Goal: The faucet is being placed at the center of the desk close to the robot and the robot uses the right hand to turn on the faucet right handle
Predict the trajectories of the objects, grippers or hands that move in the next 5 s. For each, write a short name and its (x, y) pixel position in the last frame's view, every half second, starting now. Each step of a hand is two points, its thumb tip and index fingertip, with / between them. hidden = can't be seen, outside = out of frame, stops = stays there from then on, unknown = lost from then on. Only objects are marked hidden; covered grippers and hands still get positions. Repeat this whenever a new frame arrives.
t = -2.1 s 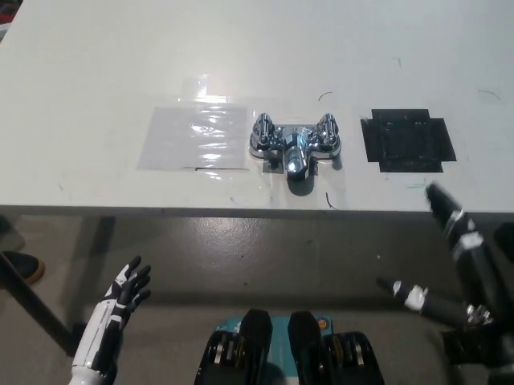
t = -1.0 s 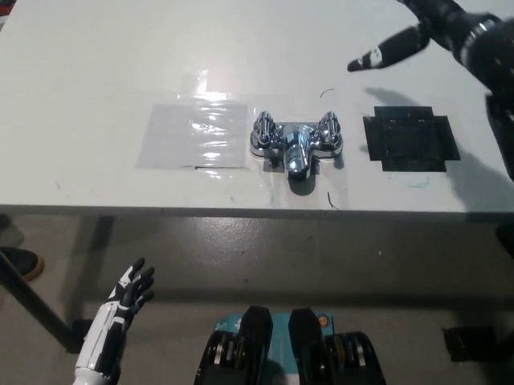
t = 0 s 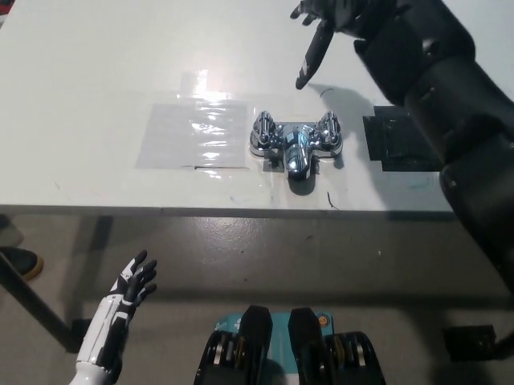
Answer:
chrome faucet lever handle: (329, 128) (329, 128) (329, 128) (329, 128) (330, 128) (331, 128) (331, 128) (333, 129) (337, 129) (340, 125) (341, 121)
left hand: (134, 278)/(145, 252) (134, 277)/(145, 250) (134, 275)/(146, 249) (135, 272)/(147, 245) (135, 271)/(147, 244) (135, 271)/(147, 243) stops
right hand: (299, 87)/(292, 17) (308, 105)/(304, 38) (309, 129)/(305, 67) (316, 135)/(305, 89) (326, 142)/(314, 96) (326, 137)/(328, 87) (324, 134)/(334, 80) (327, 137)/(336, 88) (334, 143)/(340, 97) (334, 138)/(346, 90) (333, 132)/(350, 81)

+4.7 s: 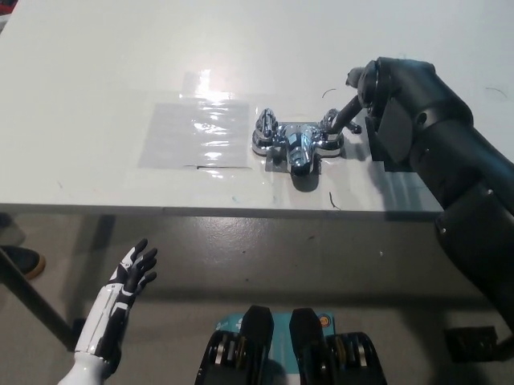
left hand: (133, 268)/(146, 240) (133, 267)/(146, 239) (134, 263)/(147, 235) (134, 260)/(147, 232) (134, 257)/(148, 229) (135, 256)/(148, 227) (134, 256)/(148, 227) (135, 254)/(148, 225) (136, 254)/(148, 225) stops
right hand: (332, 133)/(348, 83) (334, 131)/(352, 79) (351, 139)/(372, 87) (366, 142)/(389, 91) (369, 131)/(387, 81) (355, 124)/(365, 72) (347, 134)/(349, 85) (353, 149)/(357, 97) (356, 154)/(360, 91) (367, 134)/(366, 68) (364, 98)/(364, 29)

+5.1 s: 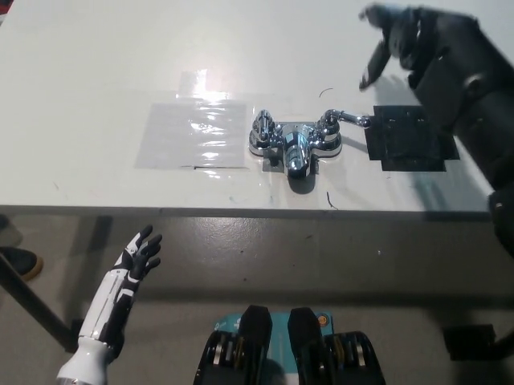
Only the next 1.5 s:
left hand: (140, 255)/(151, 226) (141, 241)/(149, 211) (144, 237)/(152, 208) (141, 231)/(153, 203)
right hand: (361, 87)/(361, 16) outside outside (379, 274)/(418, 174)

